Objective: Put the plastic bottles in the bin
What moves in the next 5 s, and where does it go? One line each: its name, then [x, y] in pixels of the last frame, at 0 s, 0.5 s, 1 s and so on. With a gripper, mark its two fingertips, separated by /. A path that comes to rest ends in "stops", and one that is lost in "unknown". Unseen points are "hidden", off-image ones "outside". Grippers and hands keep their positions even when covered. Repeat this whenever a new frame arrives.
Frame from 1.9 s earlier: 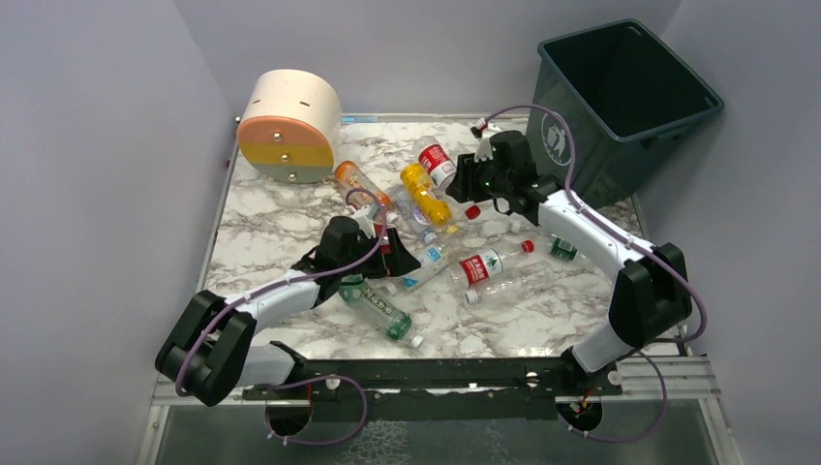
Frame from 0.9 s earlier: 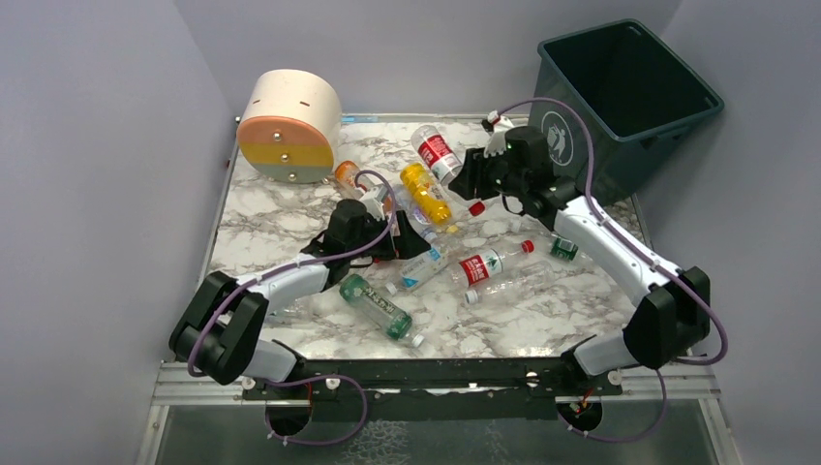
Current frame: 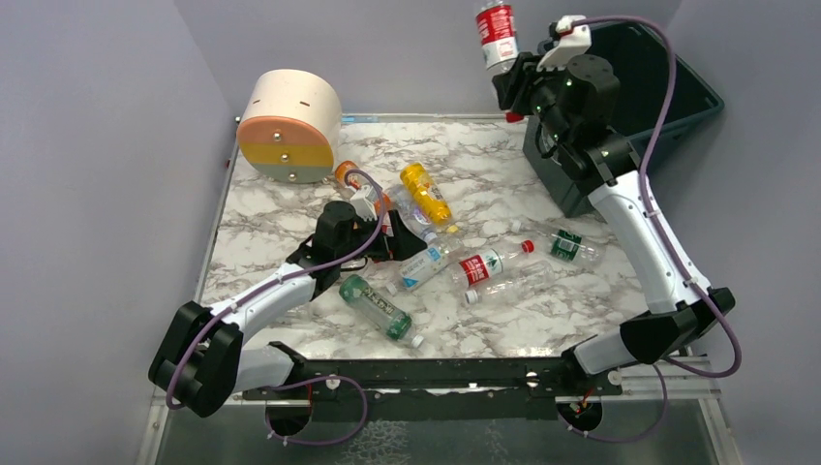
red-label bottle with red cap: [499, 49] [594, 21] [639, 31] hidden hidden hidden hidden hidden hidden hidden hidden
bottle with red, white and green label: [486, 265] [486, 265] [486, 265] [486, 265] [486, 265] [486, 265] [486, 265] [486, 264] [486, 259] [487, 246] [485, 229]
robot's left gripper: [403, 243]/[427, 245] [402, 245]/[426, 246] [401, 246]/[426, 247] [402, 245]/[426, 247] [431, 243]/[456, 254] [461, 242]/[485, 264] [468, 249]/[488, 275] [467, 252]/[487, 277] [469, 253]/[483, 269] [471, 244]/[485, 260] [464, 228]/[479, 245]
robot's right gripper: [500, 76]/[520, 75] [583, 38]/[601, 44] [618, 54]/[636, 65] [604, 58]/[637, 80] [549, 83]/[581, 97] [530, 123]/[558, 128] [522, 144]/[548, 149] [519, 154]/[545, 158] stops

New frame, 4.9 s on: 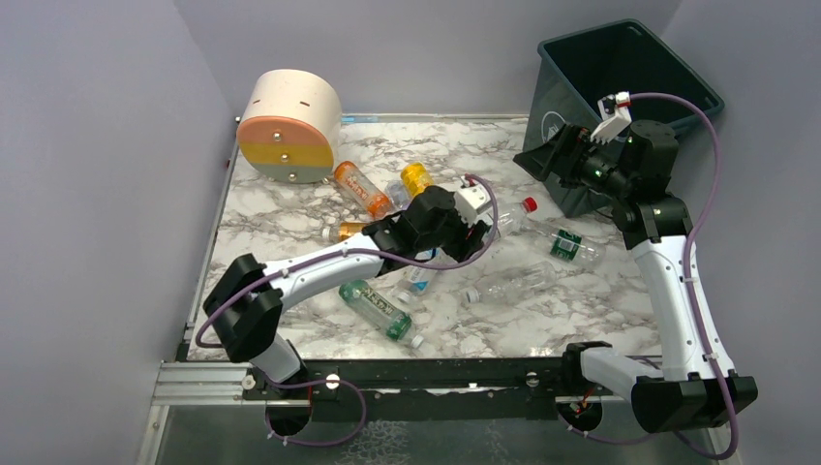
bottle with red, white and green label: [488, 230] [468, 220] [461, 220] [455, 220] [454, 220] [453, 220] [452, 220] [450, 218] [450, 184] [474, 125] [559, 66]
robot's left gripper: [467, 228]/[482, 244] [447, 222]/[463, 237] [440, 219]/[457, 235] [440, 218]/[457, 233] [441, 216]/[458, 231] [440, 217]/[459, 234] [433, 212]/[462, 237] [414, 215]/[444, 238] [397, 226]/[427, 247] stops
robot's right gripper: [518, 156]/[544, 161] [509, 173]/[532, 179] [494, 181]/[512, 189] [476, 190]/[492, 197] [465, 195]/[479, 201] [463, 197]/[474, 201] [462, 198]/[471, 202] [461, 196]/[472, 200] [463, 165]/[475, 168] [495, 98]/[511, 101] [580, 46]/[598, 56]

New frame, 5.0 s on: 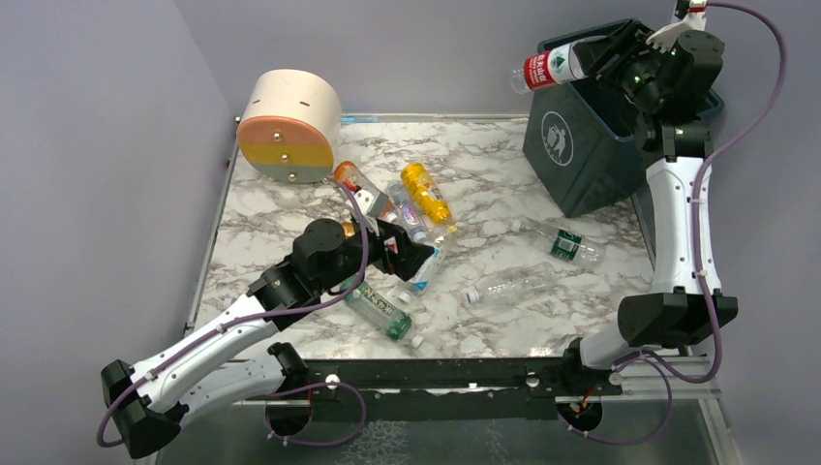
bottle with red, white and green label: [559, 66] [605, 49] hidden hidden hidden hidden hidden hidden hidden hidden hidden
robot's left gripper: [402, 228]/[433, 247] [408, 228]/[438, 247] [409, 230]/[439, 249] [409, 230]/[439, 249] [410, 231]/[440, 250] [422, 243]/[449, 262] [436, 255]/[462, 274] [456, 265]/[481, 287] [479, 270]/[502, 296] [485, 271]/[506, 298] [487, 275]/[502, 295]
robot's right gripper: [579, 47]/[597, 56] [630, 32]/[648, 46] [629, 40]/[645, 56] [619, 48]/[639, 69] [616, 49]/[642, 75] [612, 49]/[639, 70] [581, 101]/[606, 115] [562, 133]/[583, 145] [557, 140]/[575, 151] stops

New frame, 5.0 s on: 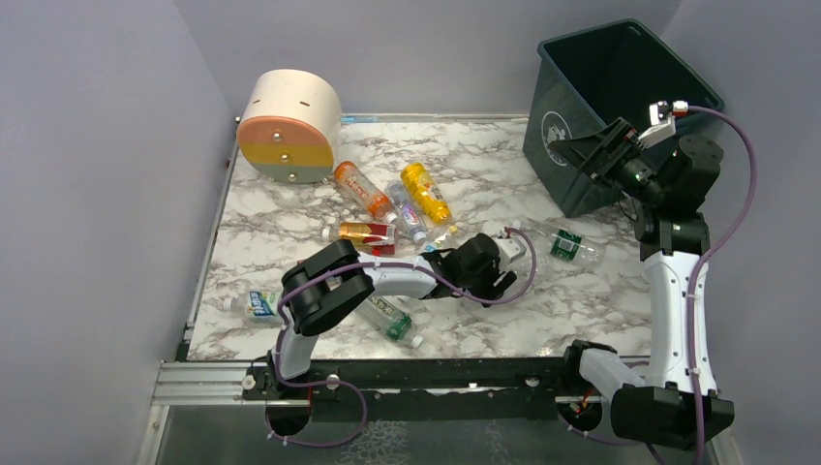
clear unlabelled bottle: [512, 281] [504, 263] [497, 245] [476, 230] [455, 218] [445, 211] [446, 209] [448, 207] [449, 207] [450, 206] [452, 178]
robot's left gripper: [487, 275]/[502, 295] [481, 266]/[498, 286] [465, 252]/[484, 273] [438, 244]/[460, 263] [414, 238]/[438, 256] [400, 230]/[426, 244] [406, 226]/[430, 240] [410, 228]/[434, 242] [409, 223]/[440, 242] [408, 213]/[442, 233] [403, 201]/[437, 222]
robot's right gripper: [553, 143]/[570, 155] [552, 144]/[568, 155] [538, 148]/[552, 159] [489, 162]/[505, 172] [458, 178]/[476, 186] [445, 184]/[463, 190] [441, 189]/[458, 196] [442, 190]/[454, 196] [443, 192]/[454, 197] [445, 191]/[457, 195] [453, 157]/[469, 159]

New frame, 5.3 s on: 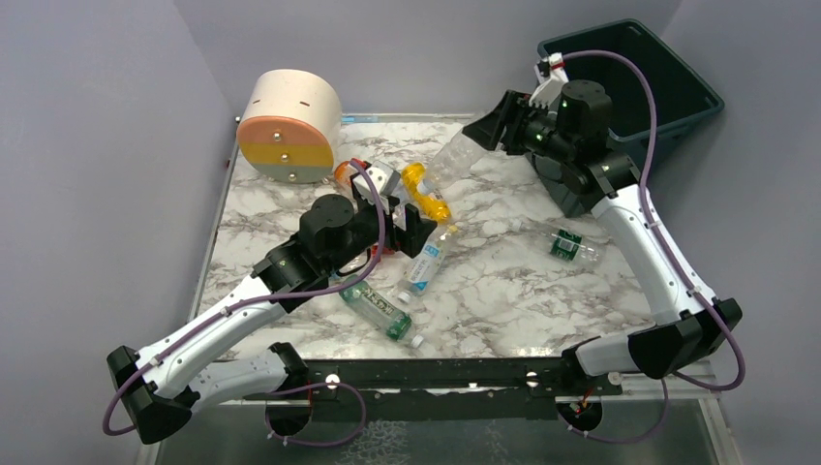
clear unlabelled bottle: [453, 161] [509, 99] [559, 79] [608, 59] [608, 68] [606, 76] hidden hidden hidden hidden hidden
robot's left gripper: [401, 200]/[435, 222] [401, 201]/[436, 223] [403, 206]/[437, 227] [405, 208]/[438, 230] [407, 210]/[441, 231] [408, 210]/[441, 231] [409, 210]/[442, 232] [423, 228]/[452, 249] [454, 226]/[481, 246] [493, 219]/[516, 242] [521, 210]/[536, 239]
robot's right gripper: [467, 129]/[486, 130] [525, 70]/[550, 74] [595, 46]/[621, 57] [637, 34]/[658, 50] [634, 44]/[654, 61] [625, 48]/[648, 68] [616, 45]/[643, 69] [592, 75]/[619, 92] [580, 129]/[607, 144] [577, 142]/[603, 158] [574, 148]/[599, 165]

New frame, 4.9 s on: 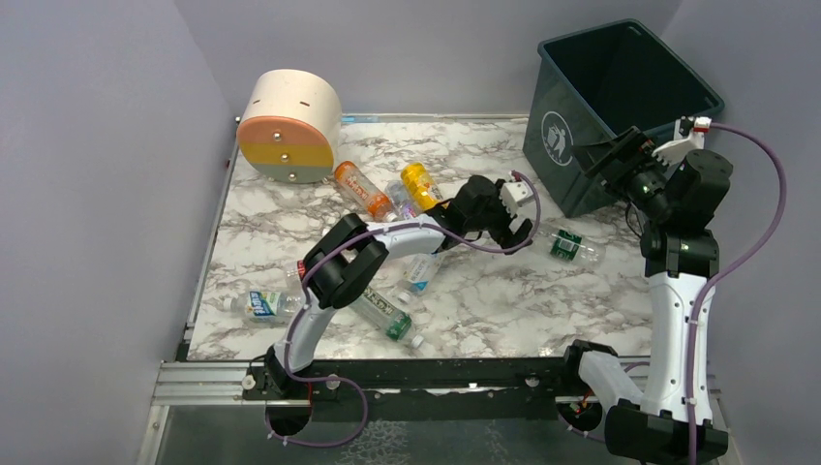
clear bottle with dark green label: [562, 243] [562, 243] [562, 243] [567, 245] [553, 250] [528, 246] [502, 234] [479, 224] [471, 219] [466, 214] [462, 211]
robot's left gripper: [516, 212]/[533, 240] [537, 209]/[548, 239] [548, 213]/[557, 243] [543, 236]/[550, 259] [532, 245]/[539, 264] [497, 250]/[508, 270] [470, 240]/[484, 259] [445, 232]/[462, 252] [436, 228]/[454, 248] [431, 222]/[449, 241] [427, 218]/[445, 236]
robot's right gripper: [574, 147]/[599, 164] [572, 150]/[596, 167] [567, 155]/[589, 172] [563, 158]/[585, 176] [562, 160]/[584, 177] [558, 163]/[578, 180] [553, 164]/[571, 181] [530, 166]/[545, 182] [491, 176]/[507, 189] [482, 180]/[496, 193] [473, 184]/[484, 198]

